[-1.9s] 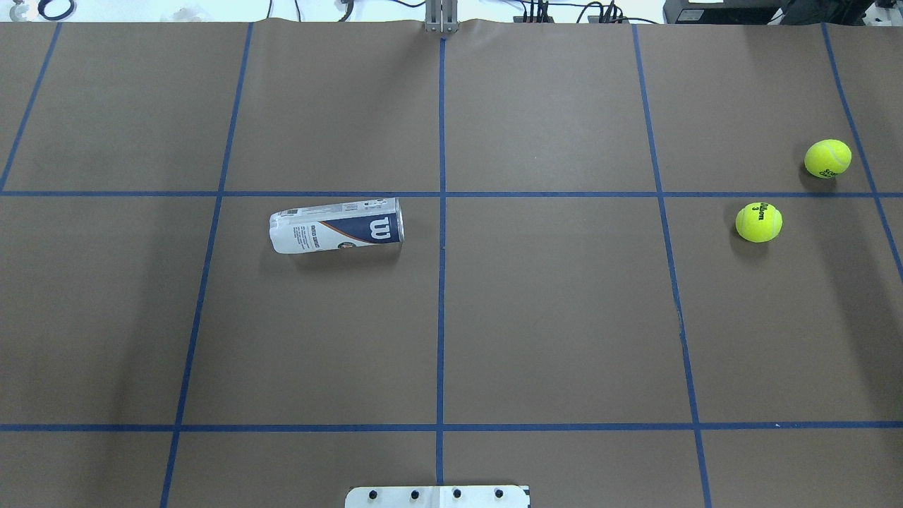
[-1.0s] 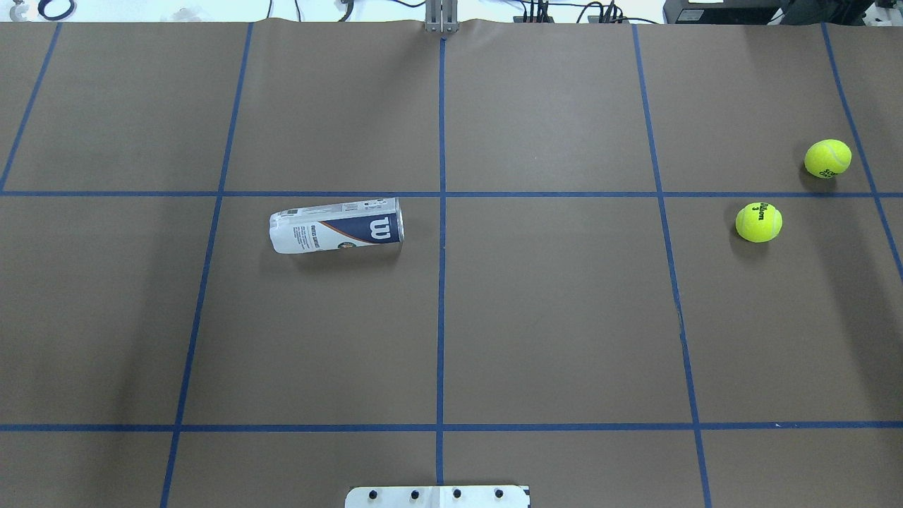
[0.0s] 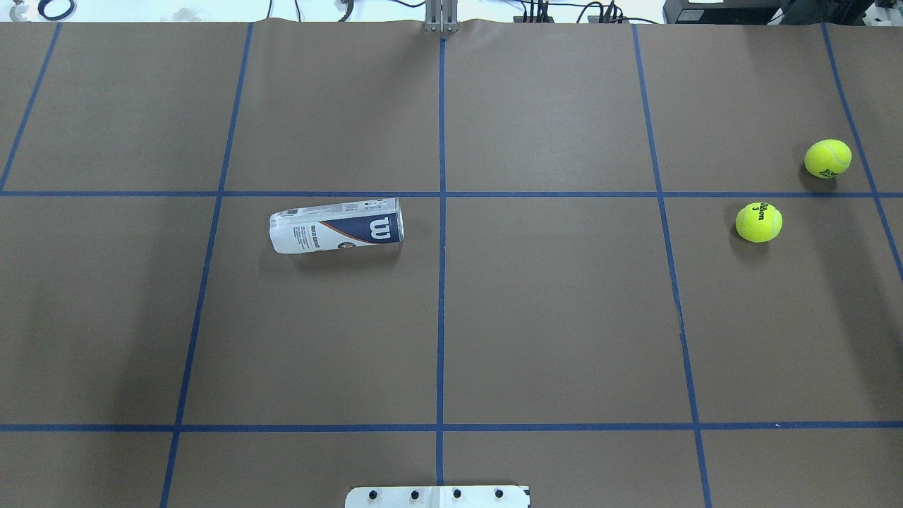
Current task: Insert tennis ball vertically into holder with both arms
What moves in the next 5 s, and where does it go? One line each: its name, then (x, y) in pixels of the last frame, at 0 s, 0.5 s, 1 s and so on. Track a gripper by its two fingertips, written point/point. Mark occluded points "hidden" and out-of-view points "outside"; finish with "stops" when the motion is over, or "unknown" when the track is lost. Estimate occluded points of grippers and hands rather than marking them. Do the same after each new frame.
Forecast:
robot's left gripper: outside outside outside/(6, 85) (148, 35)/(165, 80) (291, 76)/(299, 125) (375, 135)/(382, 188) (390, 166)/(396, 218) (388, 180)/(393, 229) (385, 188)/(390, 237) (391, 204)/(396, 252) (390, 205)/(395, 253)

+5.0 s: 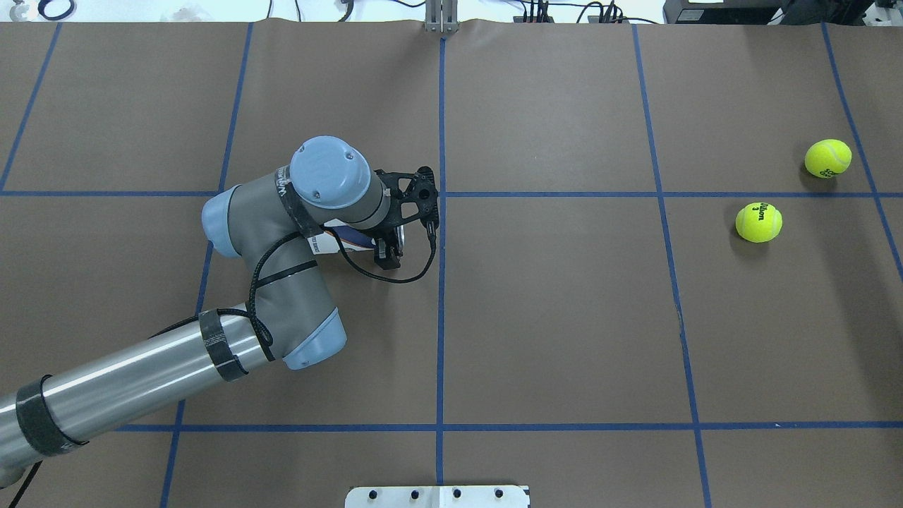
white and navy tennis ball can: (339, 229) (340, 229) (348, 224) (357, 219) (389, 207) (436, 189) (482, 172) (479, 176) (475, 180) (446, 180) (443, 188)
robot's left gripper: (390, 205)/(395, 253) (389, 204)/(394, 252) (391, 205)/(396, 251) (400, 204)/(404, 243) (433, 172)/(438, 215) (483, 137)/(499, 185) (519, 114)/(542, 162) (517, 102)/(540, 149) (481, 126)/(504, 168) (446, 131)/(472, 168) (439, 135)/(467, 172)

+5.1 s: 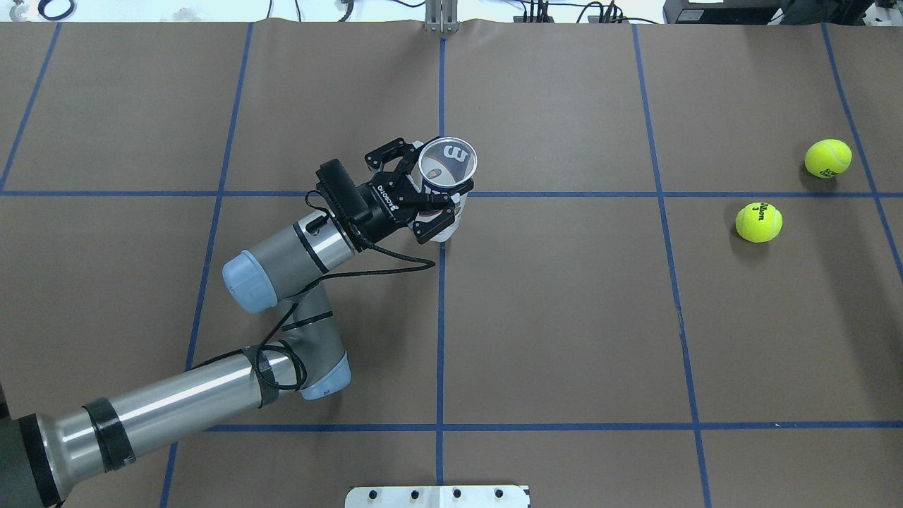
white and navy tennis ball can: (443, 190) (441, 196) (440, 202) (437, 204) (433, 203) (426, 202) (427, 203) (432, 205) stops
robot's left gripper: (443, 142)/(470, 179) (449, 155)/(475, 193) (448, 155)/(475, 192) (435, 150)/(468, 197) (425, 142)/(458, 189) (412, 143)/(445, 189) (417, 147)/(449, 193) (427, 150)/(456, 194) (431, 153)/(458, 194) stops
robot's right gripper: outside outside outside outside outside outside outside outside outside (901, 144)/outside (798, 165)/(853, 172)

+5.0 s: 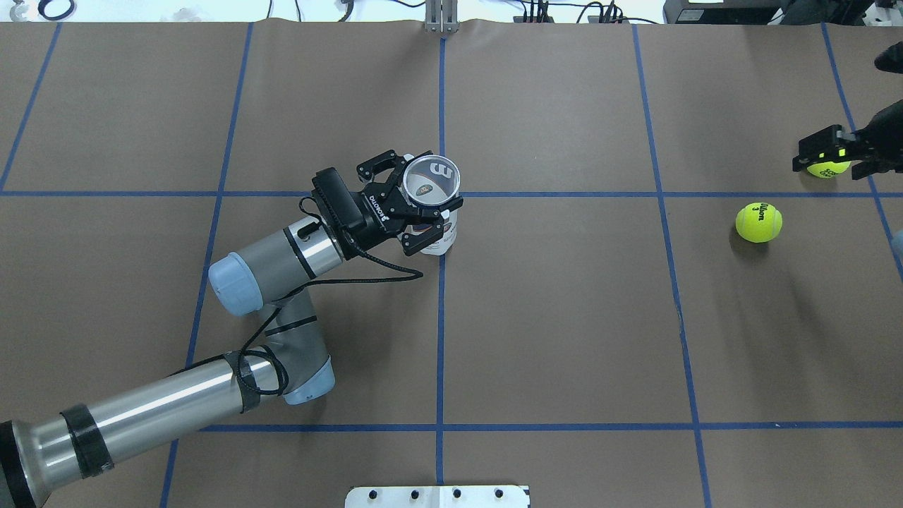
yellow tennis ball: (758, 222) (758, 222) (758, 222) (758, 222) (759, 222) (753, 216) (708, 170) (630, 131) (526, 123) (468, 133) (456, 150)
robot's right gripper: (800, 164)/(855, 171) (762, 187)/(813, 189) (743, 207)/(793, 206) (741, 218)/(791, 216) (741, 223)/(789, 220) (736, 220)/(771, 218) (701, 175)/(737, 179) (609, 120)/(649, 135) (496, 111)/(541, 133) (439, 122)/(483, 144) (428, 143)/(473, 163)

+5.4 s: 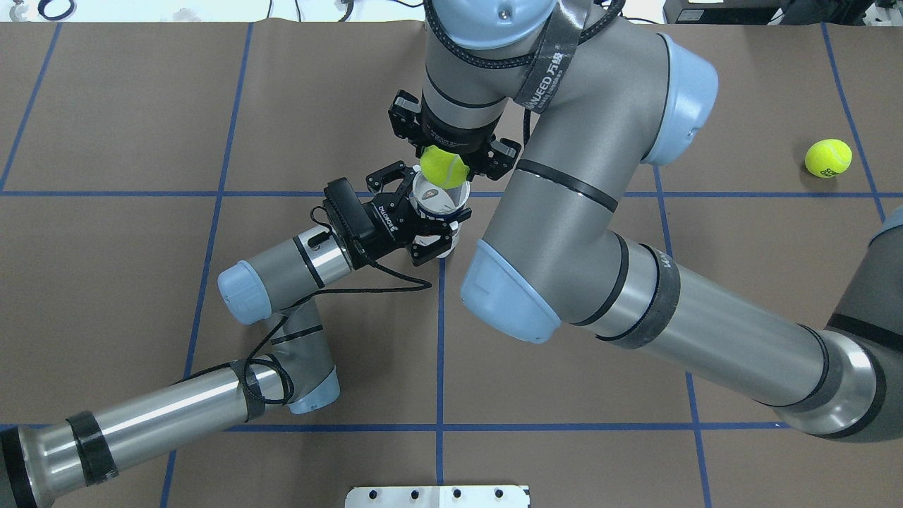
yellow tennis ball: (446, 164) (446, 177) (441, 223) (439, 237) stops
robot's right gripper: (426, 154)/(470, 174) (423, 161)/(471, 181) (415, 156)/(478, 182) (441, 140)/(505, 162) (567, 85)/(632, 95) (727, 66)/(789, 63) (801, 86)/(851, 78) (833, 122)/(882, 113) (831, 145)/(879, 135) (819, 148)/(867, 140) (809, 159)/(857, 150)

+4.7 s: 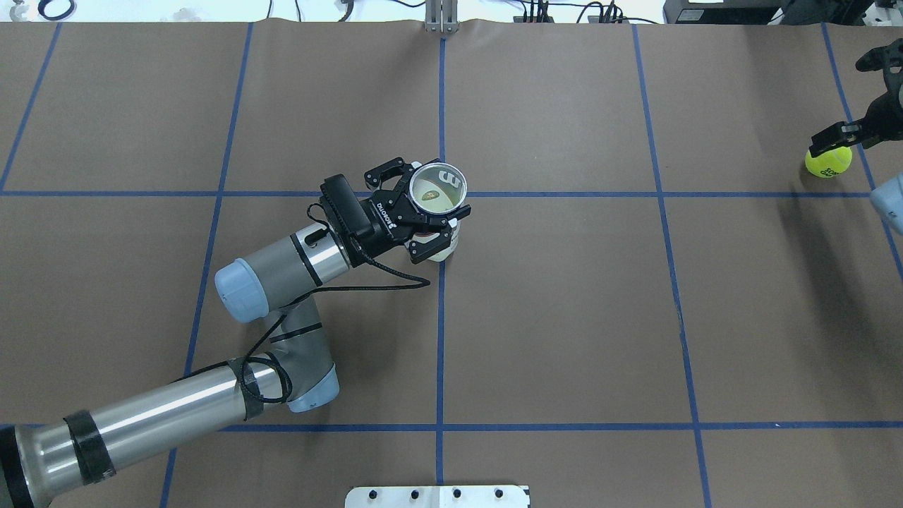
yellow tennis ball: (828, 158) (828, 158) (825, 155) (801, 130) (743, 94) (637, 91) (500, 106) (466, 131) (463, 157) (463, 177) (451, 178)
robot's right gripper: (814, 152)/(862, 144) (809, 163)/(857, 153) (812, 165)/(847, 157) (785, 138)/(820, 133) (730, 94)/(764, 101) (608, 76)/(639, 99) (479, 93)/(511, 124) (448, 116)/(482, 147) (442, 144)/(481, 172) (444, 166)/(484, 191) (432, 165)/(472, 189)

